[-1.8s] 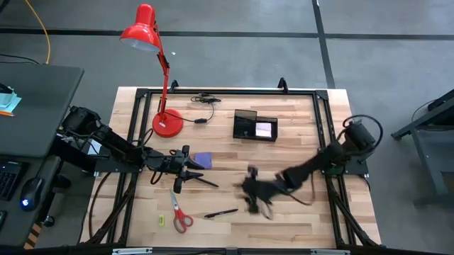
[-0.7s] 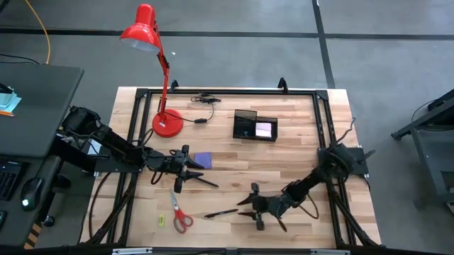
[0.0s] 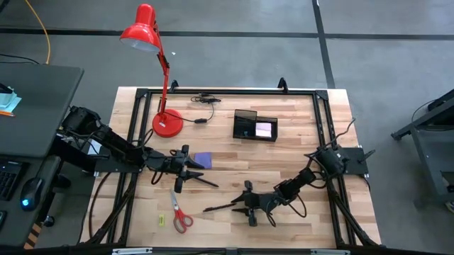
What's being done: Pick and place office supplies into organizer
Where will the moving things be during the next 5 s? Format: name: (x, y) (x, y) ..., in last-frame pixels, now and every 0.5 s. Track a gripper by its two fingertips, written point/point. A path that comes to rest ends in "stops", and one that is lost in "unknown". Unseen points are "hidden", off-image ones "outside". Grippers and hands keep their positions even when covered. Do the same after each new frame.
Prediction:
black pen with clip: (220, 207) (219, 205) (217, 199) (217, 191) (218, 184) (216, 178) (215, 175) stops
robot's right gripper: (232, 211)/(231, 204) (231, 205)/(231, 204) (229, 202)/(229, 202) (228, 193)/(228, 192) (229, 187)/(229, 187) (226, 181)/(226, 181) stops

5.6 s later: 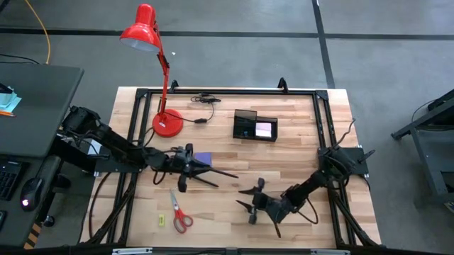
black pen with clip: (222, 173) (231, 147) (239, 121) (244, 112) (246, 115) (246, 117) stops
robot's left gripper: (210, 168)/(209, 169) (228, 137)/(229, 139) (233, 107)/(234, 109) (240, 106)/(240, 107) (240, 109)/(240, 111) (243, 111)/(244, 113) (242, 112)/(246, 119) (239, 113)/(243, 120) (237, 117)/(239, 124) (219, 146)/(217, 154) (203, 165)/(200, 173)
robot's right gripper: (235, 200)/(237, 192) (246, 203)/(248, 196) (246, 202)/(248, 195) (246, 202)/(248, 195) (246, 202)/(249, 195) (246, 201)/(249, 194) (247, 201)/(249, 194) (247, 200)/(249, 193) (243, 200)/(246, 193) (240, 201)/(242, 194) (223, 195)/(226, 185)

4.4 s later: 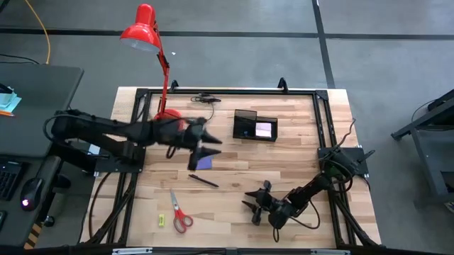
robot's left gripper: (223, 141)/(222, 149) (206, 163)/(204, 170) (199, 170)/(195, 177) (199, 170)/(195, 177) (200, 170)/(196, 177) (200, 171)/(196, 178) (200, 169)/(197, 176) (200, 167)/(197, 174) stops
robot's right gripper: (242, 201)/(244, 194) (225, 196)/(229, 187) (214, 191)/(217, 182) (210, 188)/(213, 179) (210, 184)/(212, 178) (212, 181)/(212, 180) (210, 187)/(210, 186) (210, 190)/(211, 189) (214, 187)/(214, 186) (214, 183)/(214, 182) (214, 180)/(215, 179)

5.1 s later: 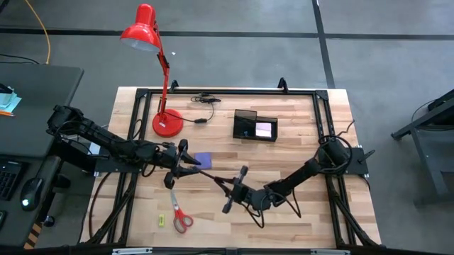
slim black pen: (207, 175) (207, 173) (207, 173) (209, 171) (214, 161) (224, 140) (239, 116) (240, 106) (245, 113) (245, 115) (245, 117)
robot's left gripper: (201, 165)/(199, 172) (201, 164)/(199, 171) (200, 166)/(200, 169) (201, 164)/(200, 166) (202, 155)/(202, 158) (215, 136)/(215, 138) (233, 113)/(234, 114) (240, 104)/(241, 105) (244, 107)/(245, 109) (244, 114)/(246, 118) (242, 130)/(242, 134)
robot's right gripper: (215, 179)/(215, 178) (215, 178)/(216, 177) (215, 178)/(216, 177) (217, 178)/(219, 175) (237, 182)/(244, 176) (245, 195)/(252, 188) stops

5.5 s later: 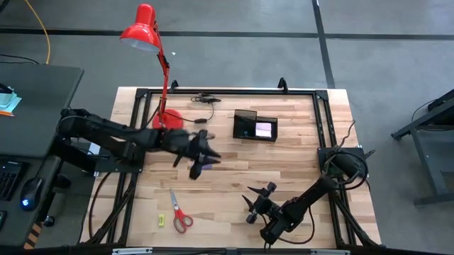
robot's left gripper: (221, 157)/(221, 161) (208, 174)/(208, 179) (204, 182)/(203, 187) (204, 181)/(203, 185) (204, 179)/(203, 184) (204, 179)/(203, 184) (204, 179)/(203, 184) (204, 179)/(203, 184) (204, 179)/(203, 184) (201, 184)/(200, 189) (190, 199)/(187, 203)
robot's right gripper: (242, 194)/(247, 187) (236, 189)/(241, 182) (221, 225)/(220, 216) (243, 205)/(240, 196) (262, 179)/(262, 170) (269, 168)/(269, 160) (274, 158)/(275, 150) (284, 156)/(284, 148) (287, 150)/(287, 142) stops

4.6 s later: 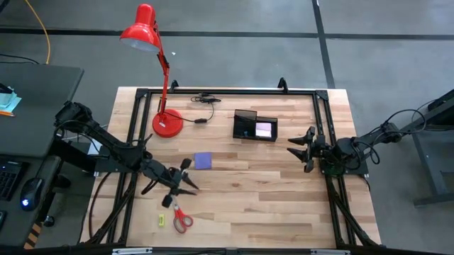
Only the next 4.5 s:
robot's left gripper: (199, 190)/(197, 194) (189, 199)/(187, 203) (186, 211)/(183, 214) (180, 220)/(177, 224) (189, 217)/(187, 221) (185, 214)/(183, 218) (180, 219)/(178, 223) (176, 224)/(173, 228) (182, 226)/(180, 229) (186, 222)/(182, 228)

